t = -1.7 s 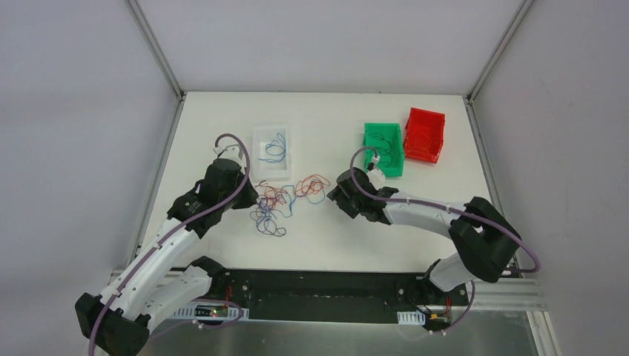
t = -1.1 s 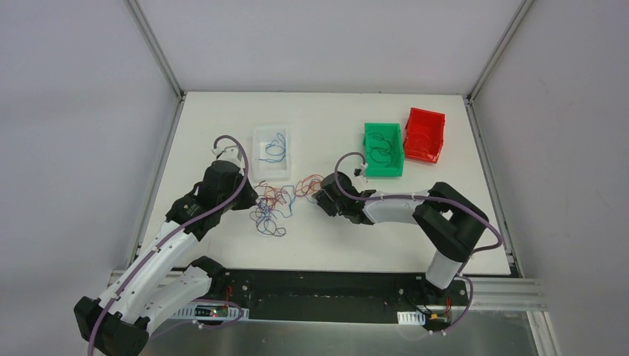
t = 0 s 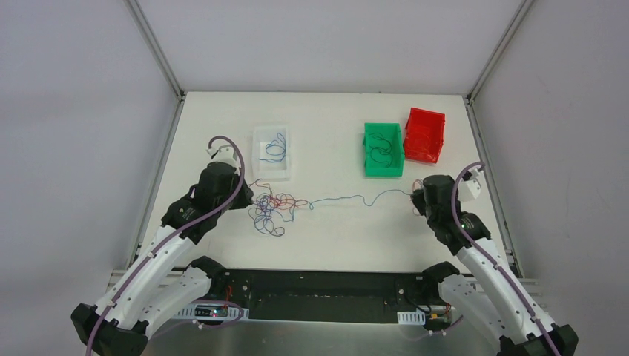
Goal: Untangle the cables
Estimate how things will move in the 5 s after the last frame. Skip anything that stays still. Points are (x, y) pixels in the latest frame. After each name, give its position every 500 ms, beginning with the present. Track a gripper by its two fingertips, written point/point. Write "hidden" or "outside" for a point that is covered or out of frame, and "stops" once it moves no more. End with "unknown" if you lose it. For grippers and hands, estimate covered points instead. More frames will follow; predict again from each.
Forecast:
orange cable: (418, 195) (398, 197) (379, 200) (348, 211) (313, 227) (296, 231) (299, 225) (311, 212) (375, 169) (439, 179) (399, 161)
blue cable: (364, 200) (351, 201) (339, 201) (323, 218) (305, 240) (297, 251) (299, 249) (306, 242) (353, 206) (413, 185) (386, 178)
orange cable: (277, 200) (271, 200) (265, 200) (266, 201) (270, 202) (271, 202) (269, 202) (270, 200) (272, 195) (231, 203) (269, 210)
blue cable: (265, 210) (260, 210) (254, 210) (255, 211) (259, 213) (260, 213) (260, 213) (263, 212) (267, 207) (223, 216) (256, 222)
dark purple cable: (268, 219) (261, 218) (253, 218) (253, 218) (257, 220) (259, 220) (259, 221) (262, 220) (271, 216) (222, 224) (254, 228)
dark purple cable: (263, 206) (261, 203) (258, 200) (259, 200) (262, 201) (263, 202) (263, 203) (264, 204) (266, 201) (227, 210) (262, 217)
robot's left gripper: (251, 191)/(251, 191) (218, 181)/(218, 181) (234, 184)/(234, 184) (254, 186)/(254, 186) (255, 186)/(255, 186) (253, 185)/(253, 185) (255, 189)/(255, 189) (255, 189)/(255, 189) (252, 188)/(252, 188) (227, 187)/(227, 187) (256, 191)/(271, 194)
robot's right gripper: (417, 192)/(417, 192) (435, 202)/(435, 202) (399, 183)/(399, 183) (335, 205)/(349, 203) (331, 206)/(350, 206) (308, 222)/(326, 219) (300, 224)/(309, 224) (329, 193)/(329, 193) (398, 150)/(398, 150) (443, 168)/(443, 168) (404, 152)/(404, 152)

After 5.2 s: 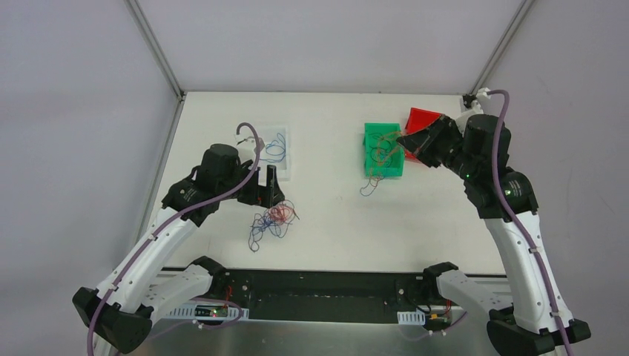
orange cable: (385, 154) (371, 136) (358, 121) (367, 124) (422, 151) (432, 182) (420, 192) (408, 189) (404, 184) (408, 184) (408, 188)
blue cable: (376, 175) (363, 168) (352, 162) (336, 162) (283, 161) (269, 154) (272, 141) (272, 132) (271, 140) (269, 155) (269, 158)
dark purple cable: (264, 229) (274, 231) (281, 232) stops
robot's left gripper: (260, 189)/(284, 196) (294, 179)/(314, 194) (313, 163)/(332, 177) (338, 157)/(339, 157) (257, 152)/(257, 152) (253, 129)/(254, 129) (262, 120)/(262, 120) (259, 109)/(259, 109) (259, 131)/(260, 131) (259, 143)/(260, 143) (260, 146)/(275, 143)
robot's right gripper: (399, 139)/(399, 139) (385, 116)/(385, 116) (378, 95)/(378, 95) (377, 92)/(377, 92) (461, 152)/(461, 152) (435, 175)/(435, 175) (430, 174)/(430, 174) (429, 174)/(429, 174) stops

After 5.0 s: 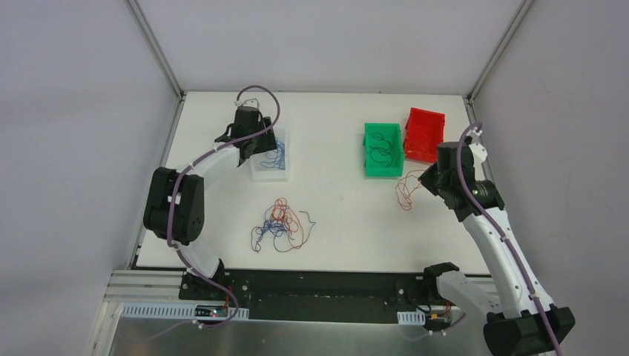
orange cable: (408, 188) (430, 141) (432, 130) (424, 140) stops
orange cable: (288, 221) (288, 221) (288, 221) (288, 221) (288, 221) (288, 221) (289, 221) (290, 221) (292, 218) (295, 214) (303, 211)
blue cable: (272, 229) (272, 229) (272, 229) (272, 229) (272, 229) (272, 229) (273, 230) (275, 231) (277, 230) (289, 228) (303, 227)
dark purple cable: (281, 232) (281, 232) (281, 232) (281, 232) (281, 232) (281, 232) (282, 232) (283, 233) (287, 231) (309, 222) (332, 216)
dark purple cable: (278, 224) (278, 224) (278, 224) (278, 224) (278, 224) (278, 224) (279, 225) (280, 227) (281, 227) (294, 225) (309, 222)
robot's left gripper: (259, 145)/(275, 142) (246, 138)/(273, 132) (249, 175)/(273, 166) (248, 189)/(272, 181) (248, 210)/(272, 201) (255, 221)/(281, 217) (273, 223)/(279, 223) (276, 222)/(282, 221) (275, 214)/(280, 214) stops
robot's right gripper: (425, 176)/(425, 176) (448, 134)/(448, 134) (451, 97)/(451, 97) (427, 136)/(427, 136) (420, 127)/(428, 138) (382, 150)/(402, 165) (335, 195)/(353, 201) (306, 221)/(322, 223) (315, 221)/(315, 221) (356, 199)/(356, 199) (392, 193)/(392, 193)

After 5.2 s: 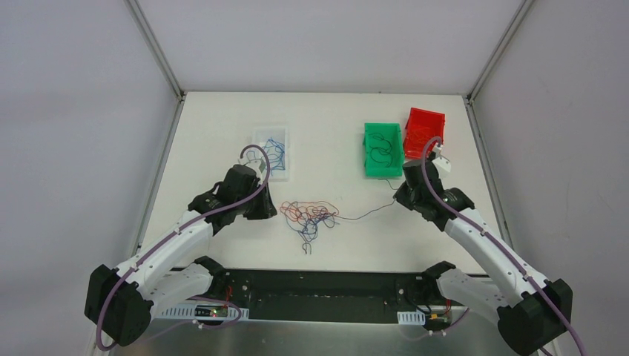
orange cable: (308, 210) (317, 209) (318, 210) (316, 209) (298, 199) (284, 196) (284, 196) (285, 197) (283, 196) (276, 190) (266, 186)
blue cable: (308, 226) (316, 225) (316, 225) (316, 225) (319, 215) (309, 212) (308, 211) (308, 210) (320, 202) (333, 192) (338, 194)
dark purple cable: (337, 216) (344, 216) (343, 216) (344, 216) (357, 212) (350, 211) (348, 211) (347, 211) (359, 204) (378, 196) (389, 195)
dark purple cable: (314, 221) (322, 221) (322, 221) (322, 221) (332, 216) (327, 214) (326, 214) (325, 214) (339, 205) (356, 194) (361, 194)
robot's left gripper: (272, 211)/(276, 211) (270, 204)/(292, 204) (291, 206)/(304, 206) (297, 205)/(298, 205) (247, 186)/(247, 186) (240, 183)/(240, 183) (256, 184)/(256, 184) (258, 181)/(259, 181) (249, 181)/(249, 181) (216, 176)/(216, 176) (191, 181)/(191, 181)
robot's right gripper: (399, 194)/(399, 194) (399, 195)/(399, 195) (393, 195)/(393, 195) (397, 199)/(397, 199) (440, 202)/(440, 202) (420, 190)/(432, 203) (344, 213)/(363, 215) (318, 225)/(332, 223) (365, 210)/(365, 210) (445, 200)/(445, 200) (474, 196)/(474, 196)

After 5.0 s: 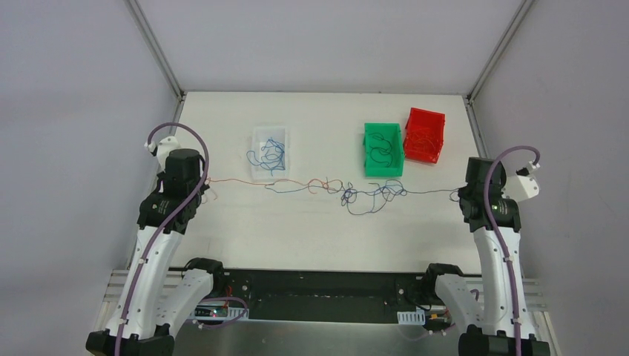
orange cable: (265, 185) (273, 196) (278, 193) (275, 195) (272, 195) (268, 195) (266, 201) (268, 201) (269, 202) (271, 207) (293, 205)
blue cable: (338, 193) (328, 209) (312, 210) (312, 211) (316, 211) (359, 193) (385, 211) (381, 211) (378, 205) (374, 182) (370, 157)
dark purple cable: (391, 195) (364, 203) (352, 203) (352, 202) (352, 201) (351, 198) (352, 197) (352, 197) (353, 197) (356, 197) (358, 195)
dark purple cable: (362, 194) (348, 203) (339, 204) (339, 204) (339, 204) (342, 206) (346, 210) (346, 210) (346, 209) (348, 201) (344, 193)
robot's left gripper: (190, 181)/(190, 181) (227, 175)/(228, 175) (232, 174)/(232, 174) (229, 177)/(229, 177) (226, 178)/(226, 178) (209, 179)/(210, 179) (203, 180)/(203, 180) (205, 181)/(205, 181) (220, 182)/(220, 182) (243, 185)/(263, 187) (292, 185)/(311, 196)
robot's right gripper: (475, 197)/(475, 197) (411, 190)/(421, 201) (326, 207)/(341, 205) (279, 218)/(295, 208) (296, 221)/(296, 221) (378, 180)/(378, 180) (425, 190)/(425, 190) (412, 190)/(412, 190) (397, 187)/(397, 187) (394, 145)/(394, 145) (392, 117)/(392, 117)

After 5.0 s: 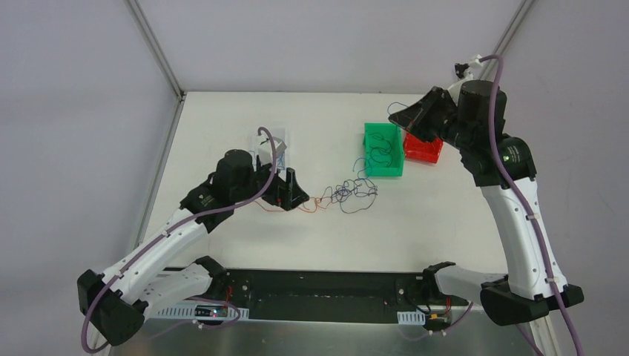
orange cable: (292, 206) (302, 205) (309, 203) (313, 203) (308, 204) (278, 210) (264, 213) (260, 214) (267, 216) stops
blue cable: (371, 157) (369, 157) (371, 157) (372, 157) (384, 158) (412, 167) (439, 173) (473, 191) (394, 164) (314, 121) (285, 134)
dark purple cable: (344, 193) (346, 192) (349, 191) (350, 191) (338, 193) (300, 195) (280, 197) (268, 202) (276, 202) (272, 203) (268, 204)
robot's left gripper: (290, 185)/(309, 195) (323, 179)/(339, 193) (339, 179)/(355, 194) (348, 181)/(363, 195) (338, 190)/(338, 190) (274, 189)/(274, 189) (252, 197)/(253, 197) (260, 198)/(260, 198) (271, 194)/(271, 194) (261, 197)/(261, 197) (256, 197)/(257, 197)
robot's right gripper: (392, 117)/(392, 117) (388, 119)/(388, 119) (391, 118)/(391, 118) (389, 118)/(389, 118) (423, 125)/(423, 125) (489, 141)/(489, 141) (517, 150)/(517, 150) (503, 143)/(503, 143) (373, 130)/(373, 130) (299, 111)/(299, 111) (264, 115)/(264, 115)

